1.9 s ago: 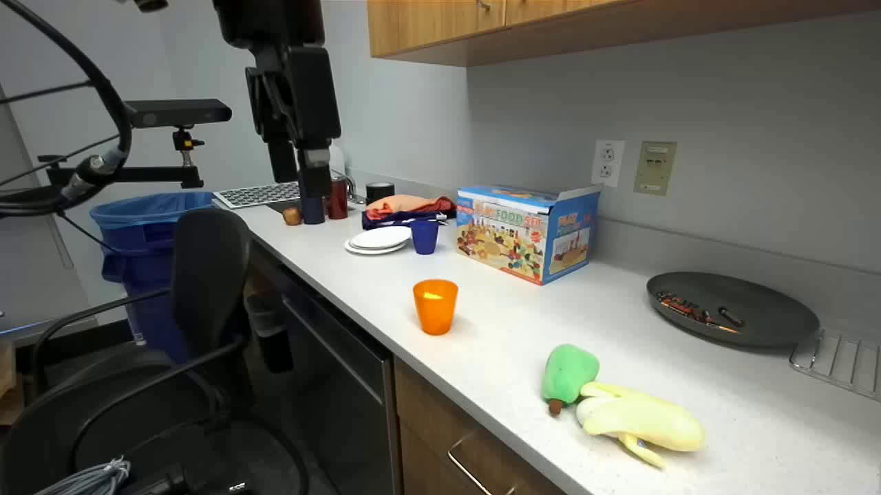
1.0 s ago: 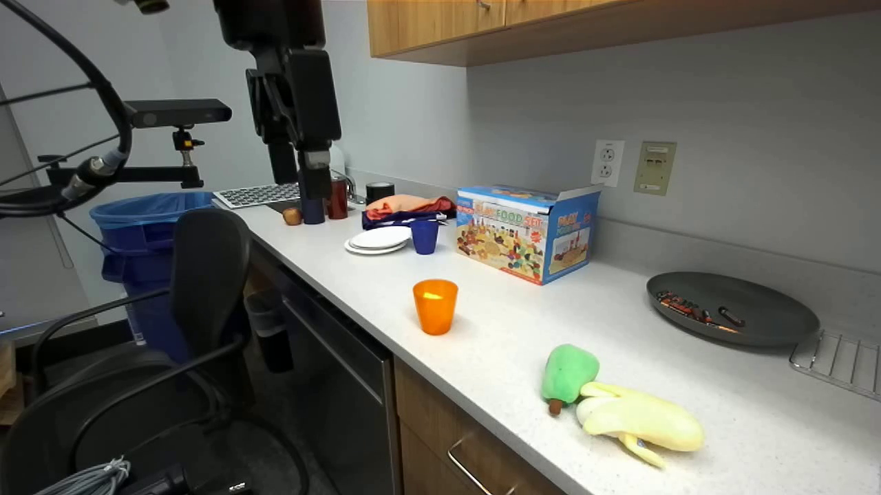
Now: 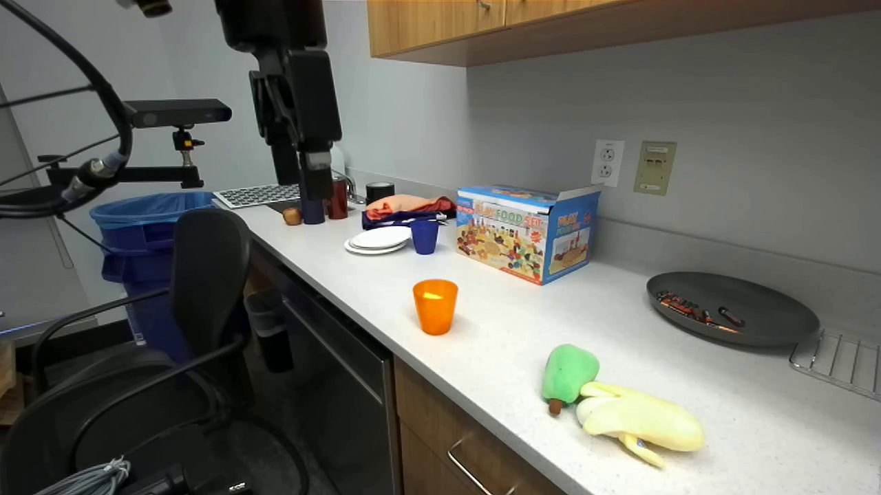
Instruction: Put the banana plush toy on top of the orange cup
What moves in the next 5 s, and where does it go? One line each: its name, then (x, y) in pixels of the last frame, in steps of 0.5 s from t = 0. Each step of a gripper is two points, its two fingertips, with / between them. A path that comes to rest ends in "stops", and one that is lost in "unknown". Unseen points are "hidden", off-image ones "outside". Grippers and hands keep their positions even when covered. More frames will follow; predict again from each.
black robot gripper: (319, 197)/(289, 183) (321, 195)/(300, 183) (321, 195)/(306, 183) (321, 195)/(306, 183) (321, 195)/(306, 183) (314, 198)/(309, 184) stops

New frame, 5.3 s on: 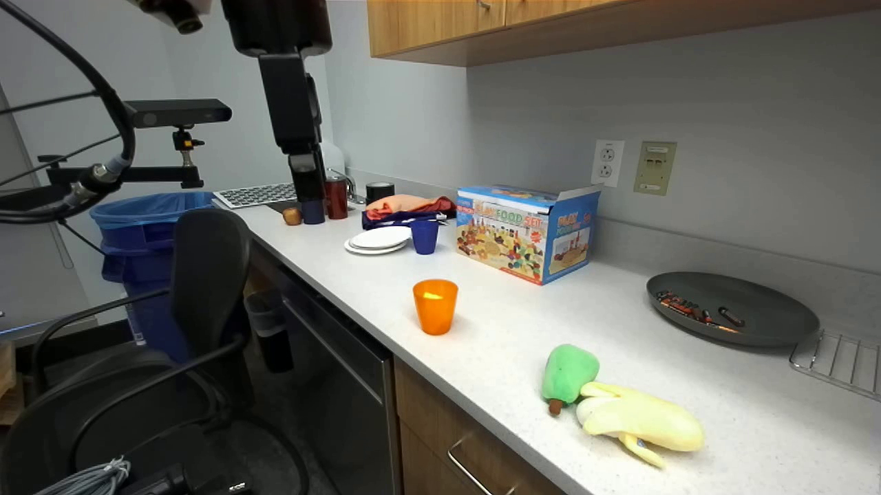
black robot gripper: (308, 199)/(315, 186) (314, 198)/(313, 184) (320, 197)/(306, 183) (321, 197)/(306, 183) (321, 197)/(306, 183) (322, 196)/(306, 183) (324, 195)/(308, 182) (333, 194)/(318, 181) (376, 194)/(359, 179) (450, 194)/(427, 176) (445, 196)/(426, 177)

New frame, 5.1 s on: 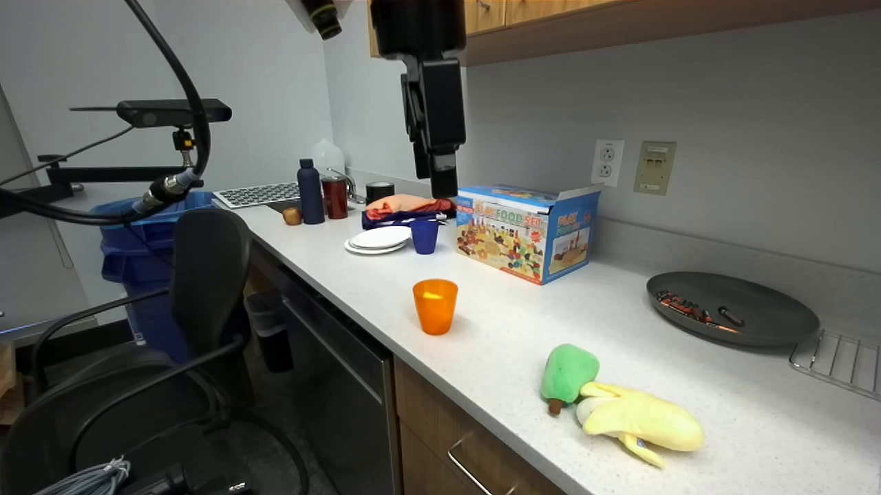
black robot gripper: (445, 197)/(425, 177) (448, 218)/(437, 195) (485, 278)/(457, 245) (485, 280)/(457, 246) (485, 281)/(457, 246) (485, 281)/(457, 246) (492, 283)/(464, 248) (522, 291)/(490, 256) (573, 309)/(536, 272) (622, 360)/(589, 312) (643, 411)/(616, 354)

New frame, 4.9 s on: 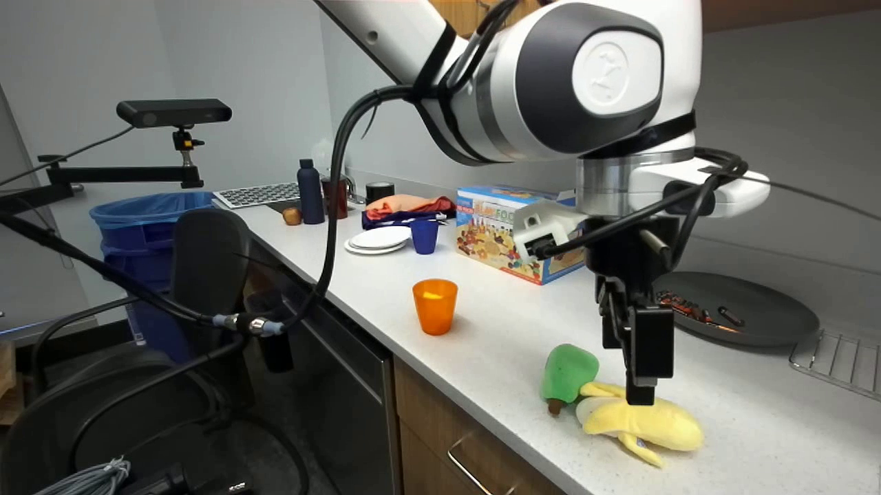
yellow banana plush toy: (640, 419) (640, 419) (641, 421) (642, 423) (652, 411) (630, 350) (560, 287) (473, 243) (426, 247) (393, 258) (402, 261)
black robot gripper: (640, 404)/(614, 348) (650, 431)/(623, 371) (651, 435)/(630, 388) (650, 436)/(637, 405) (658, 418)/(648, 396) (635, 352)/(625, 335) (565, 288)/(557, 275) (478, 242)/(470, 233) (432, 246)/(425, 237) (401, 259)/(396, 247) (410, 263)/(406, 251)

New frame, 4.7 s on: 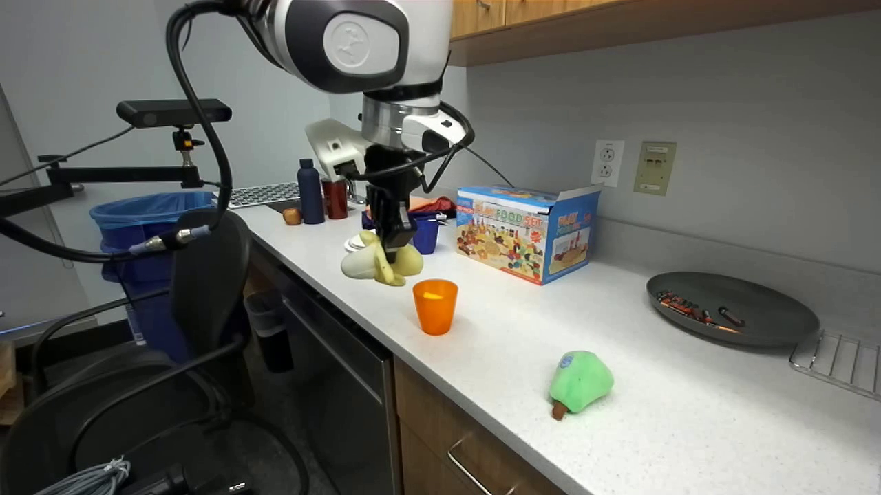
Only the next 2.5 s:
yellow banana plush toy: (383, 261) (419, 261) (433, 260) (437, 270) (438, 281) (436, 286)
black robot gripper: (391, 263)/(387, 250) (427, 263)/(422, 251) (441, 262)/(436, 251) (447, 273)/(437, 257) (453, 280)/(434, 255) (456, 282)/(431, 252)

